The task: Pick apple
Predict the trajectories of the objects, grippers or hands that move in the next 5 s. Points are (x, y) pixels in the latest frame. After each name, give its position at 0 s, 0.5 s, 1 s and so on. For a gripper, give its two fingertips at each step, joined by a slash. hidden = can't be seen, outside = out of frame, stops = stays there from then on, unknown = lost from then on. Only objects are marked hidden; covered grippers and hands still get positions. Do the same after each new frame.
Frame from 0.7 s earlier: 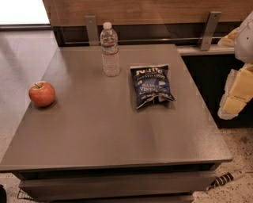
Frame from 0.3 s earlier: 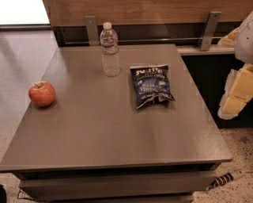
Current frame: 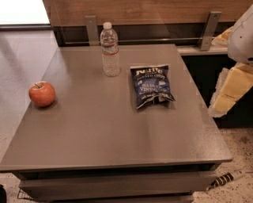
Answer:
robot gripper: (213, 114)/(213, 42) (165, 113)/(175, 49) (129, 112)/(148, 50) (100, 109)/(127, 47) (90, 108)/(119, 46) (81, 101)/(110, 47) (73, 93)/(102, 47) (51, 100)/(78, 54) (35, 108)/(59, 65) (31, 113)/(53, 72) (30, 109)/(45, 79)

